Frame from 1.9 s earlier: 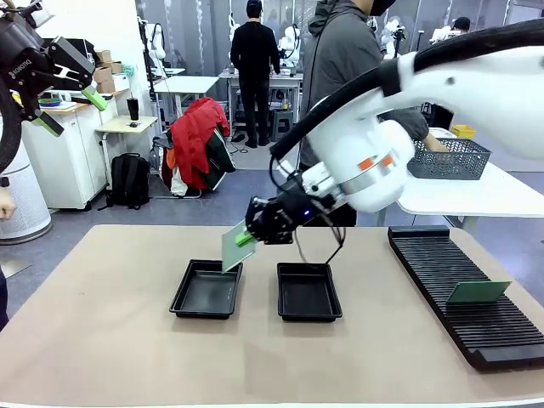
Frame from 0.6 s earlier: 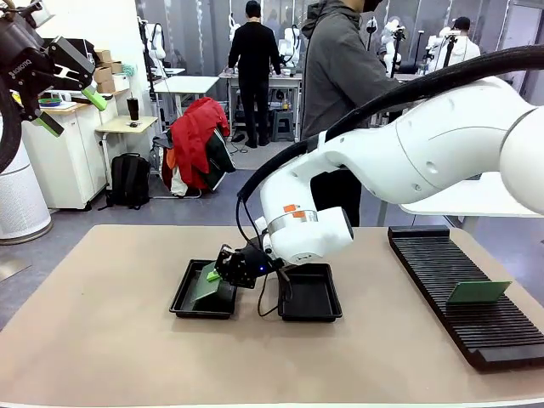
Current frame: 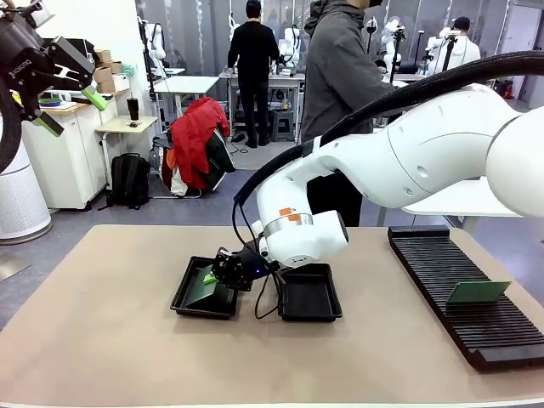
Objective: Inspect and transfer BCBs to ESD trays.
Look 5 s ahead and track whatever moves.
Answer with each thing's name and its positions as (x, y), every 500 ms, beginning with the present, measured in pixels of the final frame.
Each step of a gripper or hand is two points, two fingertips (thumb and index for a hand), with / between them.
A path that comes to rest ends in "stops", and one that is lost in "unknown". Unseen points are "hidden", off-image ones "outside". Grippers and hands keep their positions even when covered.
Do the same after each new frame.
green circuit board: (201, 285) (201, 285) (202, 285) (206, 288) (212, 287) (212, 292) stops
robot's right gripper: (206, 281)/(205, 280) (206, 281)/(205, 280) (208, 283)/(203, 278) (214, 282)/(197, 267) (227, 276)/(199, 260) (244, 251)/(210, 238) (246, 247)/(208, 234) (250, 254)/(212, 241) stops

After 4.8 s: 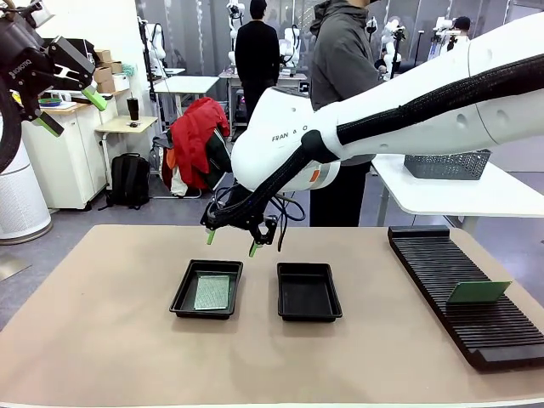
robot's left gripper: (104, 110)/(65, 133) (104, 110)/(65, 133) (115, 125)/(76, 147) (153, 177)/(115, 190) (177, 217)/(140, 226) (188, 247)/(152, 254) (193, 266)/(157, 269) (194, 282)/(158, 282) (195, 285)/(162, 284) (191, 288)/(170, 287) (185, 288)/(178, 288)
robot's right gripper: (248, 253)/(210, 241) (248, 253)/(210, 241) (252, 248)/(214, 235) (266, 239)/(229, 219) (283, 241)/(250, 214) (296, 245)/(264, 217) (301, 247)/(272, 218) stops

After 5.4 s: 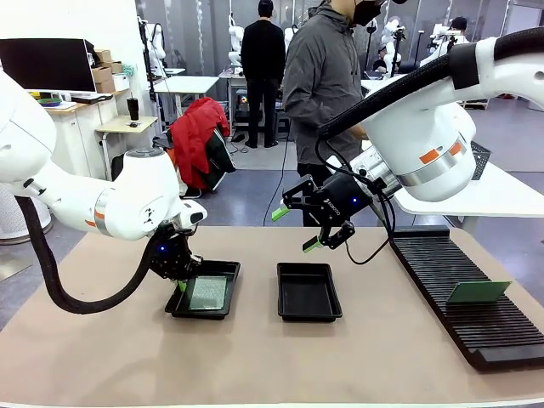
green circuit board: (208, 293) (208, 290) (210, 283) (195, 276) (168, 273) (134, 278) (120, 286) (121, 291) (122, 292) stops
black plastic tray: (203, 290) (204, 286) (203, 278) (187, 272) (159, 268) (123, 273) (110, 280) (112, 285) (113, 287) (113, 289) (112, 292)
robot's left gripper: (183, 288)/(180, 288) (182, 284)/(181, 284) (181, 274)/(180, 274) (174, 270)/(173, 270) (140, 266)/(139, 266) (98, 271)/(97, 271) (90, 280)/(89, 280) (91, 284)/(91, 284) (93, 286)/(92, 286) (101, 282)/(81, 289) (96, 280)/(64, 287)

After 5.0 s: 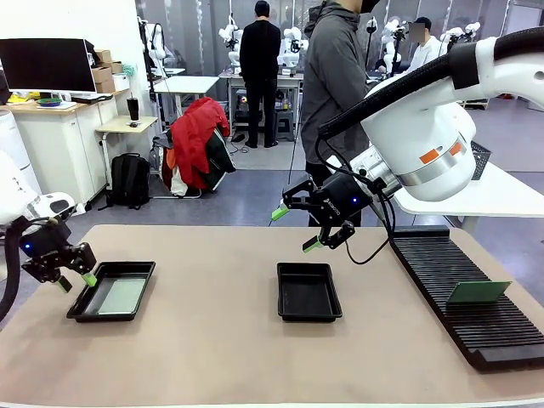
hand on the left: outside outside outside outside outside outside outside outside (418, 94)/(423, 98) (417, 96)/(422, 100) (406, 95)/(413, 104)
robot's left gripper: (96, 280)/(64, 287) (78, 266)/(40, 270) (64, 253)/(22, 254) stops
robot's right gripper: (302, 248)/(273, 218) (302, 248)/(273, 218) (302, 248)/(273, 218) (302, 248)/(273, 218) (302, 248)/(273, 218) (302, 248)/(273, 218) (302, 248)/(273, 218) (302, 248)/(274, 218) (352, 237)/(319, 218) (451, 198)/(432, 199) (530, 182)/outside

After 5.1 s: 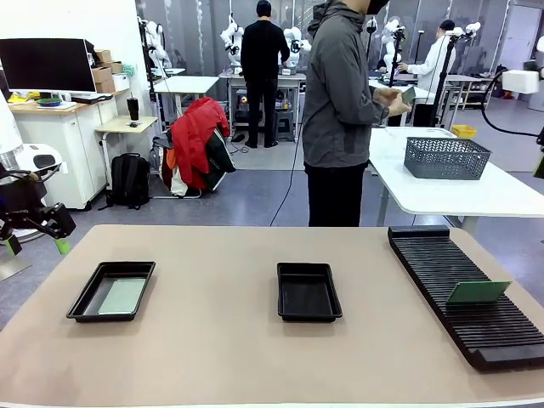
hand on the left: (404, 95)/(411, 105) (410, 101)/(416, 109) (379, 156)/(380, 167) (330, 199)/(325, 208) (341, 192)/(337, 200) (330, 191)/(325, 199) (327, 191)/(323, 200) (340, 194)/(336, 202) (349, 198)/(345, 206) (358, 202)/(354, 210) (362, 204)/(358, 212)
hand on the right: (397, 90)/(402, 95) (414, 101)/(421, 105) (414, 139)/(421, 140) (414, 139)/(421, 141) outside outside outside outside outside outside outside
robot's right gripper: (541, 179)/outside outside outside outside (542, 190)/outside (509, 223)/outside (488, 239)/(519, 273) (479, 248)/(506, 279) (475, 258)/(499, 288) (471, 266)/(492, 296) (469, 272)/(489, 301)

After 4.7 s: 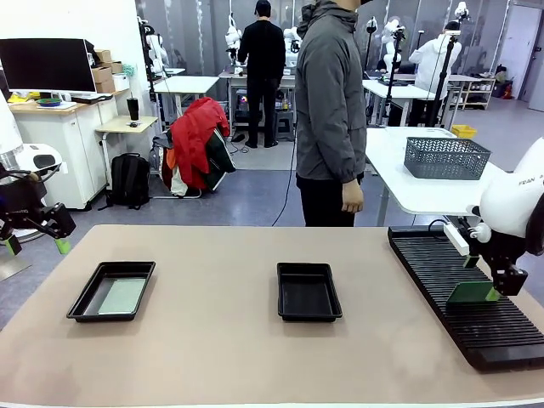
green circuit board: (478, 292) (478, 292) (478, 292) (478, 292) (478, 292) (477, 292) (476, 291) (480, 277) (507, 233) (534, 179) (541, 155)
hand on the left: (362, 204)/(358, 212) (362, 205)/(357, 212) (362, 204)/(357, 212) (367, 190)/(362, 197) (359, 185)/(355, 192) (360, 183)/(356, 191) (362, 184)/(358, 191) (361, 184)/(357, 192) (355, 186)/(351, 193) (356, 191)/(351, 198) (357, 196)/(352, 203)
robot's right gripper: (469, 268)/(490, 298) (469, 273)/(489, 302) (470, 276)/(487, 301) (474, 280)/(485, 298) (476, 286)/(482, 295) (478, 290)/(479, 292) (479, 290)/(479, 291) (479, 281)/(479, 282) (508, 237)/(509, 237) (542, 178)/(542, 178) outside

